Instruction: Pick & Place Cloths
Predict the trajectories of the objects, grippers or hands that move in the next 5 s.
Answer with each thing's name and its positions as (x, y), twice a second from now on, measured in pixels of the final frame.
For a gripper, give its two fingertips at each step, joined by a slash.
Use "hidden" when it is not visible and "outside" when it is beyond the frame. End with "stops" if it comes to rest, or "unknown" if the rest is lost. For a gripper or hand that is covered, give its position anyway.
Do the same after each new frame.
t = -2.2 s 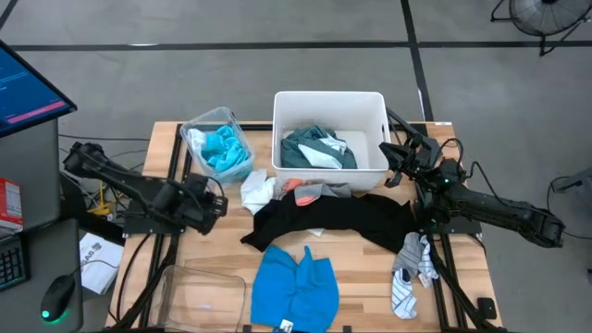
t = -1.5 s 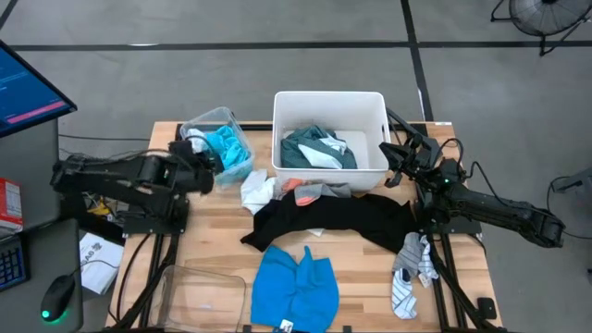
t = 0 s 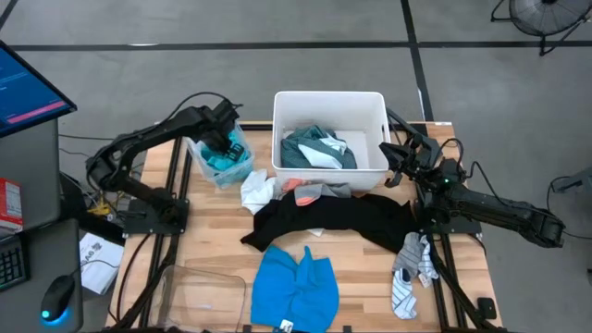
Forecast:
robot's left gripper: (226, 149)/(226, 149) (230, 154)/(230, 154) (226, 153)/(226, 153) (226, 162)/(226, 162) (223, 149)/(229, 152) (216, 137)/(228, 141) (253, 136)/(255, 148) (307, 172)/(313, 190) (319, 182)/(324, 199) (315, 182)/(320, 197) (314, 182)/(314, 182)

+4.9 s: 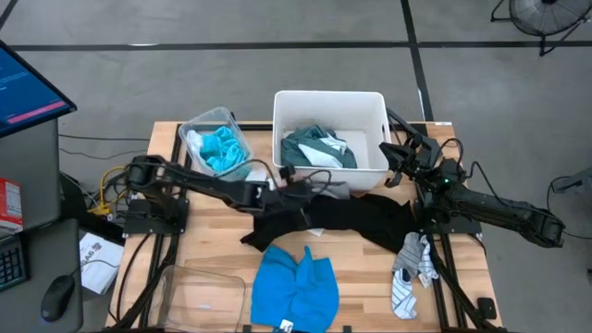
gray sock with pink heel: (315, 190) (287, 206) (211, 286) (202, 299) stops
robot's left gripper: (315, 186)/(316, 186) (267, 197)/(267, 197) (194, 277)/(194, 277) (204, 285)/(204, 285) (193, 303)/(193, 303) (201, 292)/(201, 294) (206, 282)/(210, 298) (283, 234)/(286, 254) (309, 248)/(309, 269) (311, 264)/(310, 285) (304, 268)/(303, 275)

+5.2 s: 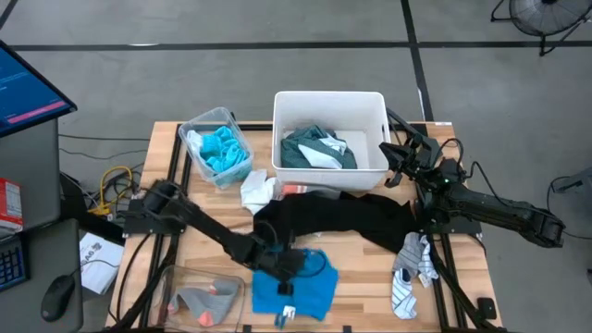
blue shorts: (294, 284) (247, 188) (207, 113) (209, 129) (217, 139) (214, 138) (204, 133) (203, 132) (207, 137) stops
robot's left gripper: (307, 263)/(307, 264) (281, 165)/(281, 165) (193, 95)/(193, 95) (202, 117)/(202, 117) (214, 123)/(217, 124) (199, 120)/(211, 121) (182, 108)/(195, 107) (186, 109)/(200, 110) (190, 108)/(193, 108) (210, 118)/(210, 118) (202, 130)/(202, 130)

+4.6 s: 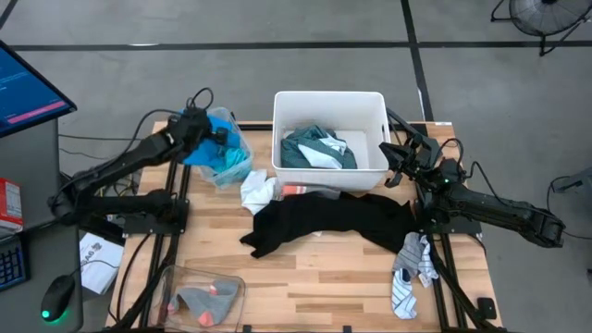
blue shorts: (208, 139) (206, 141) (213, 141) (220, 141) (220, 138) (220, 139) (222, 143) (225, 141) stops
robot's left gripper: (208, 119)/(208, 119) (202, 135)/(202, 135) (227, 154)/(227, 154) (230, 151)/(231, 151) (219, 130)/(226, 134) (212, 148)/(212, 148) (221, 158)/(221, 158) (228, 158)/(228, 158) (233, 136)/(238, 142) (282, 150)/(285, 166) (323, 184)/(324, 201)

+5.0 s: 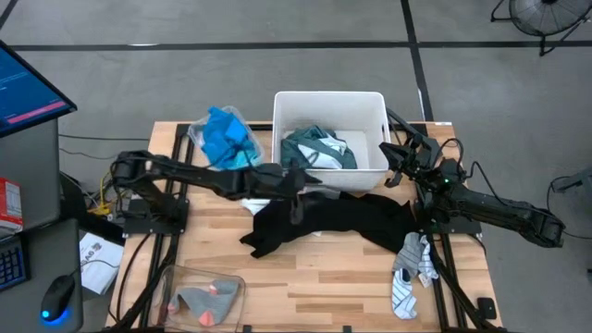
black garment: (329, 218) (329, 218) (329, 218) (330, 218) (331, 217) (310, 167) (281, 95) (300, 97) (317, 119) (322, 139) (323, 144)
gray striped sock: (408, 255) (408, 255) (408, 255) (408, 255) (408, 255) (383, 256) (374, 256) stops
white striped sock: (403, 294) (403, 294) (403, 294) (403, 294) (403, 294) (395, 294) stops
white striped sock: (426, 262) (426, 262) (426, 262) (426, 262) (426, 262) (417, 264) (412, 264) stops
robot's left gripper: (323, 184)/(324, 201) (335, 195)/(338, 211) (320, 201)/(323, 217) (315, 213)/(316, 217) (327, 194)/(327, 194) (297, 100)/(297, 100) outside outside (348, 74)/(348, 74) (327, 107)/(328, 108) (315, 117)/(320, 130)

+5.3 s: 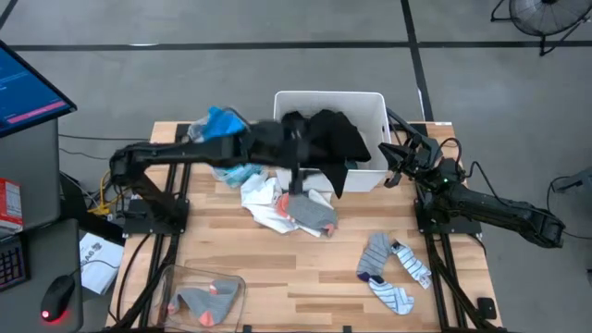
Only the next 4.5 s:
robot's left gripper: (327, 154)/(327, 169) (337, 201)/(337, 201) (349, 161)/(349, 162) (328, 120)/(328, 120) (313, 122)/(314, 126) (341, 180)/(341, 198) (349, 217)/(347, 232) (345, 229)/(343, 243) (324, 223)/(325, 233) (328, 218)/(328, 218)

